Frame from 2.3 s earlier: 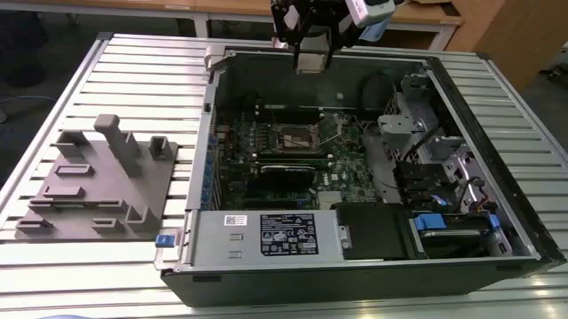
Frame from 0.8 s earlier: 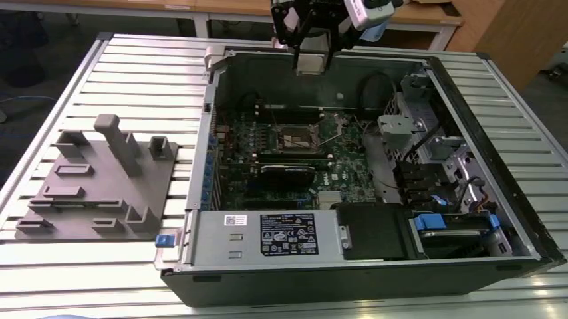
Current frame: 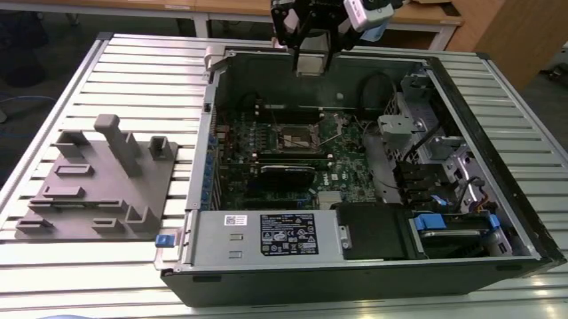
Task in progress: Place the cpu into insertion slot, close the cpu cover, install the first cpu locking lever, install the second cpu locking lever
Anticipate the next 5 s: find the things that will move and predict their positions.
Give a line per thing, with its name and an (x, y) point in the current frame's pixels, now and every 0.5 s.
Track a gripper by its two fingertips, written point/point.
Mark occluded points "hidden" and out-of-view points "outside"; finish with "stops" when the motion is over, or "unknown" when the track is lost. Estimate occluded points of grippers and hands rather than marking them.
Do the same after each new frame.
silver CPU chip: (310, 66) (309, 68) (309, 70) (309, 71) (309, 71) (309, 72) (309, 73) (309, 73) (309, 75) stops
gripper: (323, 70)/(296, 68) (322, 72)/(295, 70) (322, 73)/(295, 71) (322, 74)/(295, 72) (321, 75)/(295, 73) (321, 75)/(295, 74) (321, 76)/(295, 74) (321, 77)/(295, 75) (321, 78)/(295, 76) stops

